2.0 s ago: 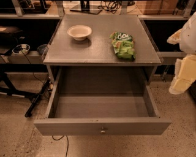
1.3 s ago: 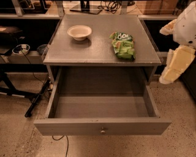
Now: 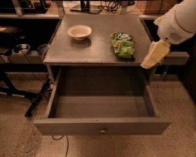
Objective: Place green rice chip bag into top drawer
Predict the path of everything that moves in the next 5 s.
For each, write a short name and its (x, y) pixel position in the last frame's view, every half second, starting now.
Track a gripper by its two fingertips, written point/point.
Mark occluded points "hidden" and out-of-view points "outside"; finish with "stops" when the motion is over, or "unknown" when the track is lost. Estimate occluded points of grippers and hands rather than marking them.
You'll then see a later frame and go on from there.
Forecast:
white gripper with yellow fingers: (144, 66)/(155, 22) (137, 59)/(145, 18) (133, 54)/(136, 15) (131, 51)/(132, 13) (133, 49)/(134, 13) (134, 49)/(136, 14) (132, 51)/(134, 20) (130, 55)/(131, 27) (129, 57)/(130, 30) (128, 56)/(129, 32) (127, 55)/(128, 35)

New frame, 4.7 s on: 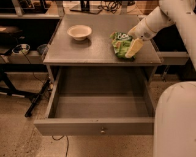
green rice chip bag: (123, 46) (122, 45) (121, 45) (120, 44) (119, 44) (118, 40) (120, 44) (126, 49) (132, 54) (134, 57) (133, 57)
white gripper with yellow fingers: (127, 56)/(129, 33) (127, 54)/(128, 35) (126, 52)/(126, 36) (125, 52)/(125, 36) (124, 51)/(123, 36) (125, 46)/(124, 31) (128, 47)/(126, 34) (133, 50)/(133, 42) (138, 55)/(139, 47) (141, 57)/(141, 50) (139, 57)/(139, 50)

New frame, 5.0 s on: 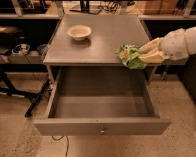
green rice chip bag: (133, 57) (134, 64) (137, 73) (138, 80) (137, 83) (135, 86) (134, 88) (130, 93) (129, 96) (128, 98) (127, 101)
white gripper with yellow fingers: (139, 57)/(139, 50) (141, 68)/(142, 59) (141, 78)/(143, 70) (139, 86)/(142, 78) (137, 89)/(140, 81) (135, 91)/(137, 84) (133, 94)/(135, 87) (129, 98)/(132, 91) (128, 101)/(130, 94) (127, 103)/(129, 96) (126, 105)/(128, 98)

